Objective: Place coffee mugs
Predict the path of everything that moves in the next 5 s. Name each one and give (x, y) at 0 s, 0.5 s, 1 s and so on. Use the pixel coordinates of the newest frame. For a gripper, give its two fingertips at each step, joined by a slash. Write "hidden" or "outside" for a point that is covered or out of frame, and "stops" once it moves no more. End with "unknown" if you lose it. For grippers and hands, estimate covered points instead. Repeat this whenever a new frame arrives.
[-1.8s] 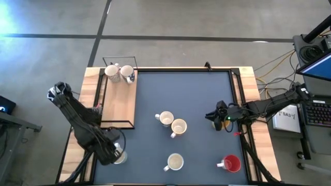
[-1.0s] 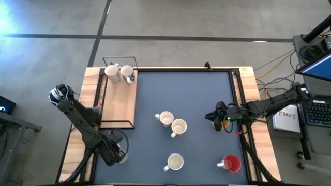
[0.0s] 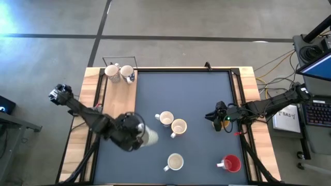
white mug with pale green sides: (147, 136) (144, 110) (129, 93) (119, 87) (116, 86) (113, 85) stops
robot's left gripper: (141, 131)/(141, 131) (139, 104)/(139, 104) (123, 90)/(123, 90) (114, 88)/(114, 88) (110, 85)/(111, 85) (106, 86)/(106, 86) (105, 85)/(105, 85) (105, 85)/(106, 85) (102, 85)/(105, 85) (104, 84)/(107, 84) (114, 82)/(118, 83)

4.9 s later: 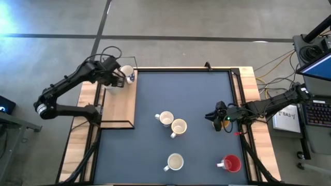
white mug with dark pattern: (166, 119) (166, 119) (166, 119) (166, 119) (166, 119) (166, 119) (158, 110) hidden hidden hidden hidden
robot's left gripper: (112, 82)/(115, 83) (130, 88)/(133, 90) (148, 109)/(149, 113) (163, 119)/(162, 123) (164, 120)/(163, 124) (167, 124)/(167, 124) (160, 116)/(160, 117) (144, 103)/(144, 103) (135, 98)/(135, 98) (133, 92)/(133, 92) (132, 89)/(132, 89)

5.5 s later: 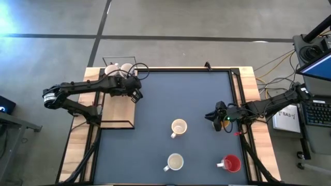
cream mug with yellow rim: (178, 128) (178, 128) (178, 128) (178, 128) (178, 128) (178, 128) (178, 128) (176, 129) (162, 125) (142, 117) (124, 109)
robot's left gripper: (132, 88)/(132, 88) (130, 87)/(131, 88) (129, 86)/(131, 88) (138, 86)/(139, 87) (155, 103)/(157, 105) (167, 114)/(170, 119) (171, 120)/(174, 124) (174, 123)/(175, 123) (167, 117)/(167, 117) (144, 104)/(144, 105) (119, 103)/(119, 103)

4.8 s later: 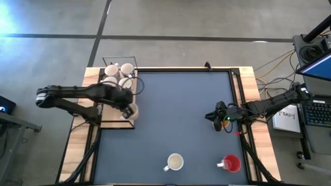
cream mug with yellow rim: (130, 112) (116, 105) (111, 102) (109, 99) stops
robot's left gripper: (128, 105)/(128, 105) (111, 101)/(111, 101) (106, 98)/(107, 99) (103, 97)/(104, 97) (102, 96)/(105, 96) (100, 94)/(104, 95) (113, 92)/(117, 93) (134, 100)/(138, 103) (152, 117)/(155, 120) (158, 121)/(161, 124) (162, 132)/(163, 136)

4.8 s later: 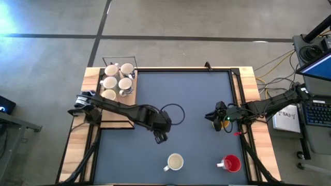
white mug with gray rim: (175, 162) (175, 162) (175, 162) (174, 161) (174, 159) (163, 144) (152, 125) (141, 111) (132, 107) (120, 111) (114, 113)
robot's left gripper: (159, 126)/(161, 130) (166, 143)/(167, 147) (171, 152)/(173, 156) (172, 153)/(173, 156) (173, 153)/(173, 153) (164, 138)/(164, 138) (153, 117)/(153, 117) (142, 103)/(142, 103) (130, 100)/(130, 100) (118, 105)/(118, 105) (110, 107)/(110, 107)

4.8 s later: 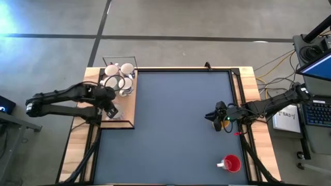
white mug with gray rim: (115, 113) (111, 113) stops
robot's left gripper: (113, 107)/(114, 107) (107, 107)/(107, 107) (105, 109)/(105, 109) (105, 109)/(105, 110) (104, 108)/(106, 110) (103, 107)/(105, 108) (114, 99)/(115, 100) (124, 89)/(125, 91) (134, 87)/(136, 89) (137, 83)/(139, 84) (135, 79)/(137, 80)
robot's right gripper: (205, 117)/(205, 116) (205, 117)/(205, 116) (205, 117)/(205, 116) (205, 117)/(205, 116) (205, 117)/(205, 116) (205, 117)/(205, 116) (205, 117)/(205, 116) (205, 117)/(205, 116) (205, 117)/(205, 116) (204, 111)/(204, 110) (203, 111)/(203, 110)

